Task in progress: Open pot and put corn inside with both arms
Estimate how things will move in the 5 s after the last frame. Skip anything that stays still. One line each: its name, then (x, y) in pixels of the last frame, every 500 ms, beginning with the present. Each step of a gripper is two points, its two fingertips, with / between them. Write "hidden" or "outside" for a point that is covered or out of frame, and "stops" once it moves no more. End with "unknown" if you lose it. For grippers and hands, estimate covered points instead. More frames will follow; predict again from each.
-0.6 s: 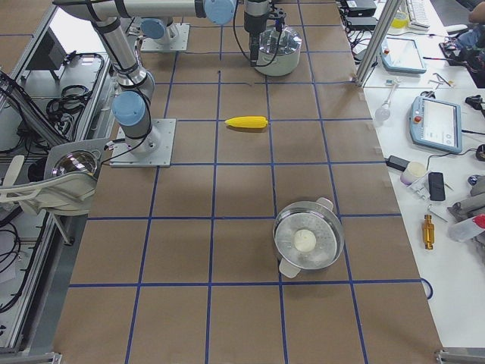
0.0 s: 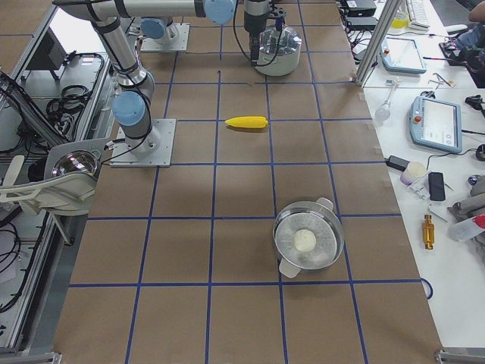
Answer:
left gripper: (254, 66)/(254, 61) (254, 66)/(254, 61) (254, 66)/(254, 61) (253, 68)/(253, 62) (250, 72)/(251, 66) (248, 76)/(249, 70) (248, 92)/(249, 86) (248, 109)/(249, 103) (250, 122)/(250, 116) (252, 127)/(252, 120) (252, 127)/(252, 120)

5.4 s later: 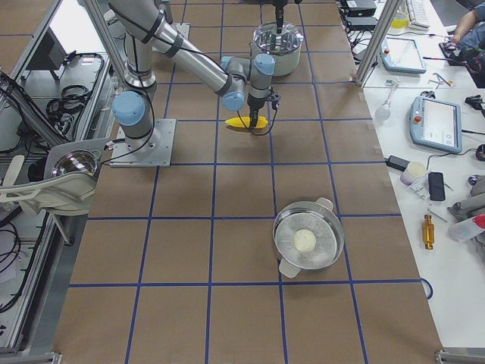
yellow corn cob: (247, 122) (251, 117) (261, 88) (271, 59) (280, 32) (279, 39) (277, 47) stops
glass pot lid: (277, 36) (281, 21) (278, 19) (275, 16) (273, 14) (272, 16) stops
left gripper: (253, 127)/(253, 121) (258, 121)/(258, 115) (267, 92)/(267, 86) (277, 63)/(277, 57) (286, 36)/(286, 30) (286, 37)/(286, 31) (285, 38)/(285, 32) (283, 40)/(283, 34) (278, 43)/(278, 38) (265, 56)/(265, 50) (255, 64)/(255, 59)
right gripper: (279, 33)/(279, 29) (282, 19)/(282, 15) (279, 16)/(279, 13) (277, 14)/(277, 10) (274, 12)/(274, 8) outside outside outside outside outside outside

